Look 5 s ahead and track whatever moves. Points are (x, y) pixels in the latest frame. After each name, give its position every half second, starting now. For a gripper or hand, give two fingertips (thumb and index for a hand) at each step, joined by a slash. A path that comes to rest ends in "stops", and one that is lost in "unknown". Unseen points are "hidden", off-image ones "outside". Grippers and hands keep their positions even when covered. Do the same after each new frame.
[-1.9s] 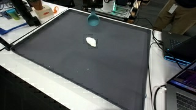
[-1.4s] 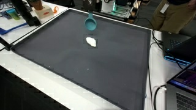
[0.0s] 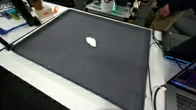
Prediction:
gripper: outside outside/(99, 0) (84, 8)/(98, 10) (81, 10)/(95, 12) (92, 20)/(106, 22) (85, 25)/(97, 28) (89, 31)/(100, 33) (89, 31)/(100, 33) (88, 31)/(101, 33) (89, 31)/(101, 33) (88, 33)/(101, 35)

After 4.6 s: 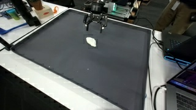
gripper: (89, 31)/(101, 33) (89, 34)/(101, 36) (90, 35)/(102, 37) (87, 35)/(100, 38) (86, 35)/(99, 38) (87, 35)/(100, 38) (84, 34)/(97, 38) (84, 34)/(97, 38) (85, 34)/(98, 38) (84, 34)/(98, 38) (82, 33)/(96, 37)

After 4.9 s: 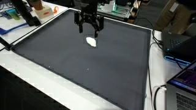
gripper: (82, 33)/(96, 37) (84, 32)/(97, 36) (87, 30)/(100, 34) (87, 29)/(99, 34) (83, 27)/(96, 33) (79, 27)/(91, 34) (77, 27)/(89, 35) (76, 28)/(88, 36) (75, 27)/(87, 36) (71, 23)/(82, 31) (71, 30)/(81, 37)

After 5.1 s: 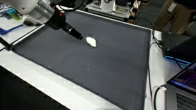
gripper: (71, 31)/(81, 38) (73, 33)/(81, 41) (74, 34)/(81, 41) (75, 35)/(82, 43) (76, 36)/(82, 44) (76, 33)/(87, 39) (73, 44)/(86, 49) (74, 44)/(87, 48) (75, 39)/(87, 44) (82, 24)/(93, 29) (92, 18)/(100, 21)

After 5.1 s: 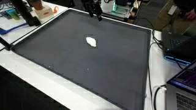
teal measuring scoop with black grip block: hidden hidden hidden hidden hidden hidden hidden (130, 5) (122, 7) (115, 10) (102, 14)
human hand: (186, 13)/(184, 17) (165, 8)/(162, 11) (142, 4)/(139, 8) (123, 8)/(120, 11) (128, 1)/(127, 4) (148, 2)/(145, 5) (167, 2)/(164, 5) (179, 2)/(177, 6) outside outside outside
gripper: (92, 17)/(100, 20) (93, 12)/(100, 15) (100, 12)/(109, 14) (116, 4)/(126, 2) outside outside outside outside outside outside outside

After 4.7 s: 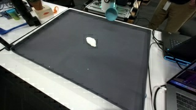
teal measuring scoop with black grip block: (112, 10) (96, 15) (92, 19) (90, 26) (90, 30) (92, 28) (96, 23) (99, 18) (114, 12) hidden hidden
gripper: outside (89, 2)/(96, 3) (87, 11)/(93, 13) (86, 18)/(92, 20) (85, 24)/(91, 26) (84, 25)/(89, 28) (83, 25)/(87, 28) (92, 8)/(99, 11) (113, 0)/(121, 1) (113, 1)/(121, 2) outside

